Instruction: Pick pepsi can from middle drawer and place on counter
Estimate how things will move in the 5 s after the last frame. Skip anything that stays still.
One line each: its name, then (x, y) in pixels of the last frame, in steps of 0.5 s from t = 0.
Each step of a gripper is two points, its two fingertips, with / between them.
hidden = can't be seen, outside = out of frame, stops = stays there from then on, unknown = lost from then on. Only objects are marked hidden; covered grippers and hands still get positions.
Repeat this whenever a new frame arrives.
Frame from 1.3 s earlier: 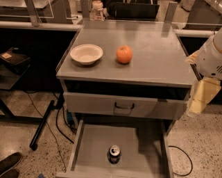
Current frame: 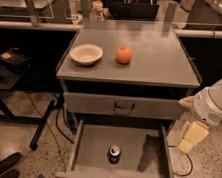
robot gripper: (179, 152)/(179, 102) (172, 167)/(175, 119) (167, 175)/(171, 129) (163, 177)/(167, 135) (154, 177)/(160, 138) (146, 176)/(155, 140) (139, 177)/(150, 143) (133, 174)/(148, 143) (131, 173)/(148, 143) (124, 174)/(141, 145) (120, 172)/(137, 144)

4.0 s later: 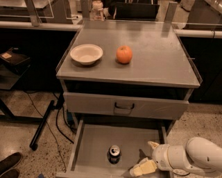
blue pepsi can: (114, 154) (114, 154) (114, 154) (114, 154) (114, 154) (114, 154) (114, 154) (114, 154) (114, 154) (113, 153) (117, 151)
robot gripper: (131, 173)/(148, 143) (124, 174)/(141, 145) (120, 172)/(137, 144) (117, 169)/(133, 142) (115, 167)/(131, 142) (112, 165)/(128, 142) (110, 164)/(125, 141) (107, 163)/(122, 142) (106, 161)/(118, 144) (107, 157)/(116, 146) (112, 153)/(119, 144)

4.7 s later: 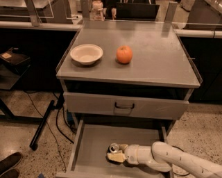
blue pepsi can: (113, 153) (119, 149) (125, 146) (133, 140) (140, 131) (148, 118) (163, 94) (163, 101) (168, 98) (175, 90) (181, 78)
robot gripper: (108, 156)/(115, 146) (114, 152)/(121, 143) (120, 148)/(128, 140) (127, 141)/(136, 133) (134, 132)/(143, 123) (141, 119)/(151, 111) (155, 95)/(166, 87) (156, 102)/(168, 93) (160, 100)/(173, 91) (167, 91)/(181, 83) (172, 79)/(187, 71)

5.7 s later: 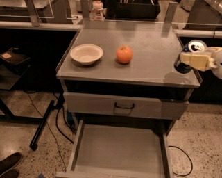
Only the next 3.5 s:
blue pepsi can: (190, 56) (180, 59) (168, 60) (157, 60) (154, 60) (153, 60) stops
robot gripper: (181, 57)/(196, 49) (171, 59)/(185, 52) (161, 59)/(173, 52) (151, 59)/(163, 51) (147, 58)/(159, 51) (147, 59)/(159, 51) (147, 59)/(159, 50) (146, 64)/(160, 48)

